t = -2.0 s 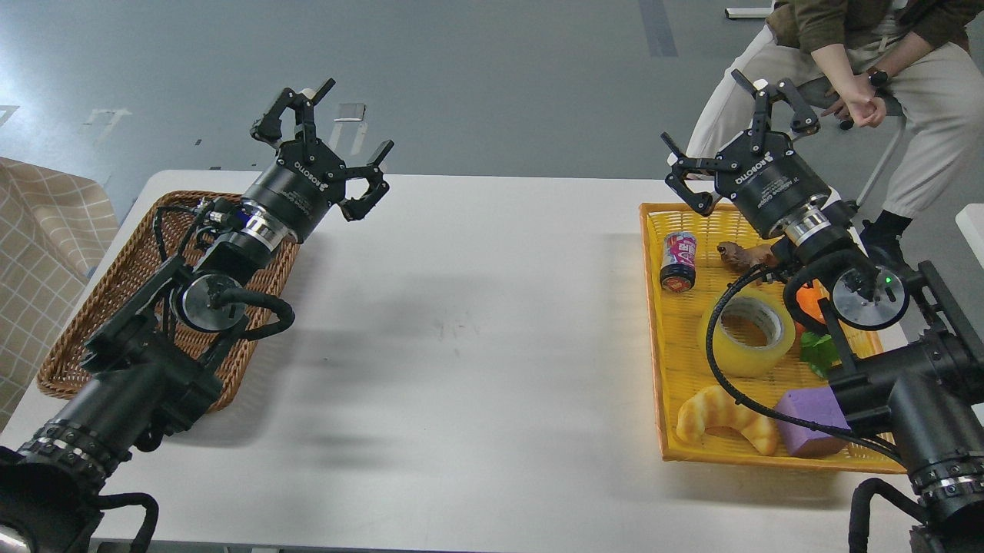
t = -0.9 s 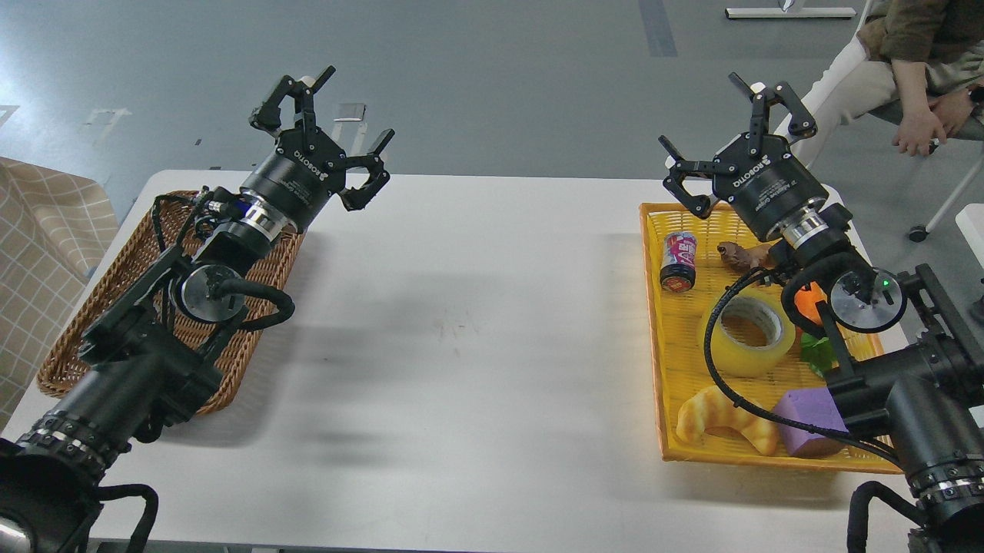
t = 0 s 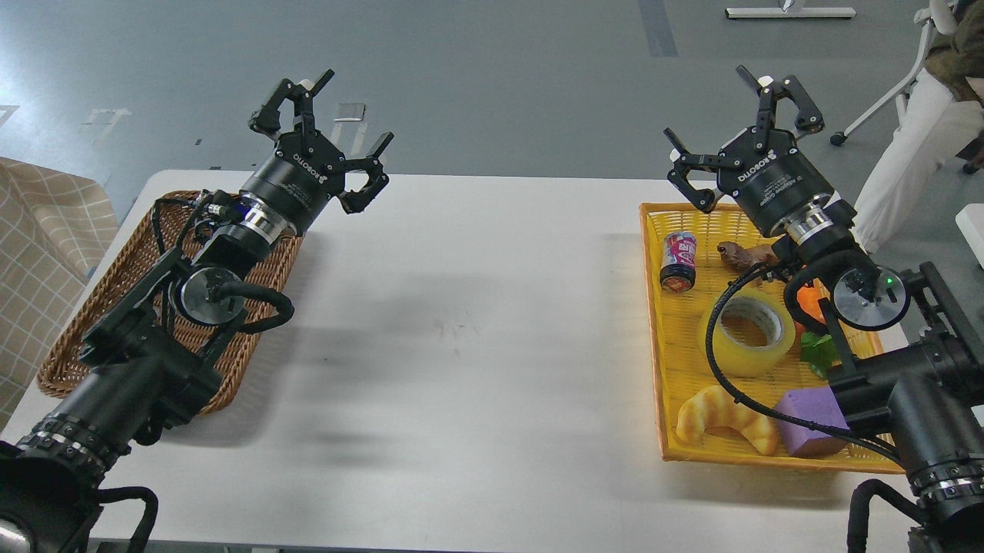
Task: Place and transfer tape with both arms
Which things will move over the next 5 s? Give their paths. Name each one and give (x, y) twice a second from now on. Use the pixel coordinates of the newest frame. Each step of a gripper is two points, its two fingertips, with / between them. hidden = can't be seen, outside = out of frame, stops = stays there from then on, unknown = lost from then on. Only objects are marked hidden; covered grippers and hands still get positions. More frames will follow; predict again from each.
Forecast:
yellow tape roll: (749, 333) (749, 333) (749, 333) (749, 333) (749, 333) (749, 333) (749, 333) (749, 333) (749, 333) (746, 327) (736, 299)
robot's right gripper: (741, 70)/(674, 126) (737, 67)/(669, 123) (738, 62)/(670, 120) (730, 57)/(661, 118) (706, 135)/(687, 207) (729, 239)/(765, 276) (773, 262)/(833, 273) (780, 281)/(846, 280) (738, 302)/(799, 294) (747, 311)/(788, 304) (755, 314)/(755, 314)

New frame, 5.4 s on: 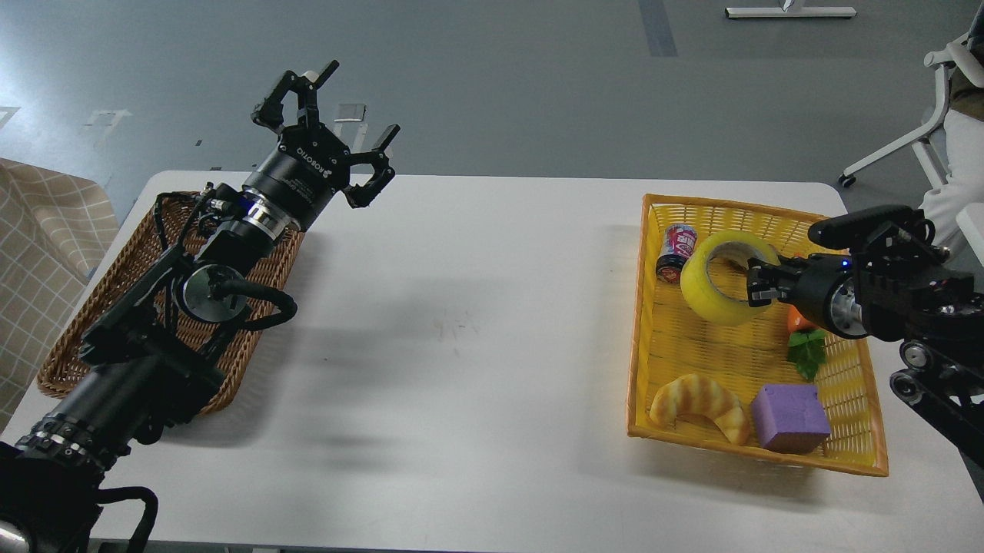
yellow tape roll: (729, 278) (653, 254) (547, 260) (512, 278) (501, 301) (492, 320) (494, 330) (497, 327) stops
robot's right gripper: (760, 270)/(760, 270) (702, 195)/(702, 195) (564, 233)/(564, 233) (540, 268)/(540, 268) (526, 284)/(526, 284) (516, 309)/(516, 309) (517, 315)/(517, 315) (496, 327)/(544, 303) (467, 311)/(522, 286) (530, 237)/(588, 217) (662, 69)/(674, 126)

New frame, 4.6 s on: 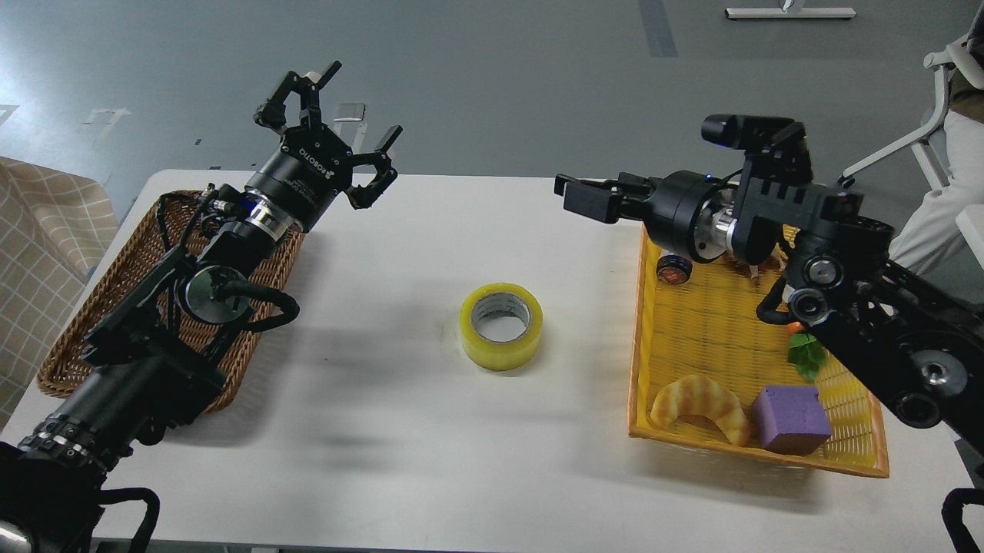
robot's left gripper: (335, 65)/(392, 123) (334, 75)/(390, 132) (339, 75)/(393, 133) (337, 71)/(392, 130) (352, 72)/(404, 133) (373, 76)/(415, 140) (406, 61)/(427, 123) (459, 126)/(431, 151) (469, 197)/(420, 172) (491, 274)/(447, 236) (500, 288)/(453, 253)
robot's right gripper: (556, 191)/(613, 188) (714, 34)/(696, 107) (801, 2)/(719, 75) (804, 51)/(716, 104) (808, 70)/(722, 120) (829, 80)/(740, 127) (828, 83)/(739, 129) (825, 90)/(738, 136) (809, 133)/(731, 174) (808, 142)/(731, 181) (807, 146)/(731, 184)

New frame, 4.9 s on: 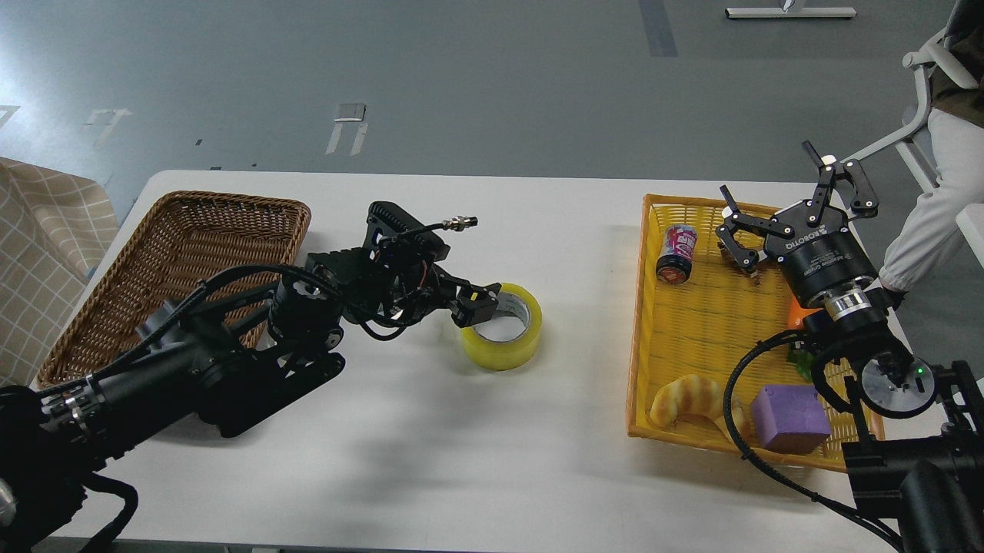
yellow tape roll: (501, 326) (501, 326) (501, 326) (501, 326) (498, 327) (482, 250) (333, 201) (229, 207) (195, 244) (188, 285) (188, 298)
robot's left gripper: (499, 286)/(452, 251) (506, 296)/(461, 262) (505, 301)/(473, 278) (491, 302)/(476, 291) (480, 300)/(480, 300) (459, 213)/(459, 213) (312, 162)/(312, 162) (188, 173)/(188, 173) (160, 228)/(160, 228) (157, 269)/(157, 269) (180, 281)/(125, 275)

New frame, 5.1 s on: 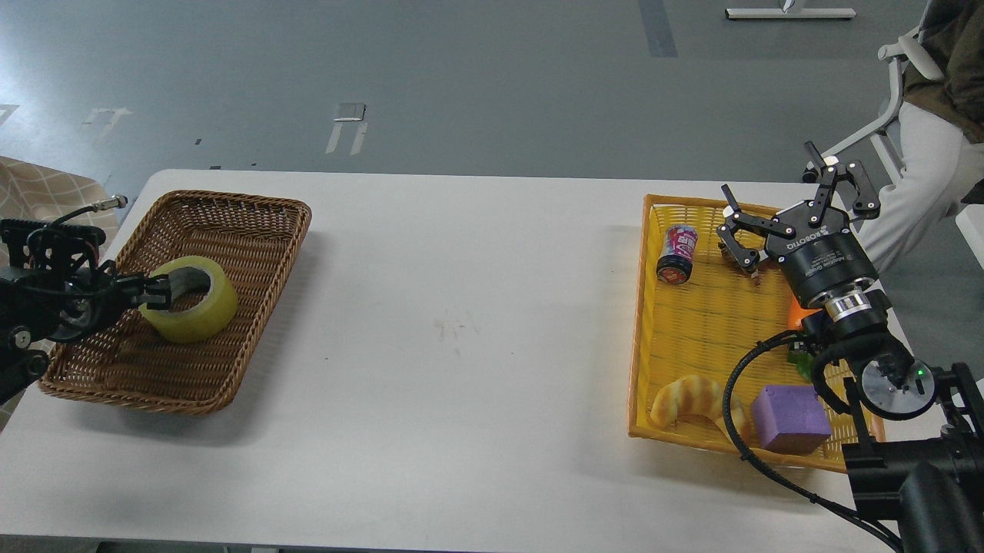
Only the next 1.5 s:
robot's left gripper: (183, 280)/(122, 275) (205, 193)/(147, 197) (305, 26)/(287, 81) outside/(366, 60)
robot's right gripper: (809, 145)/(732, 183) (811, 146)/(734, 184) (830, 94)/(748, 138) (835, 9)/(749, 70)

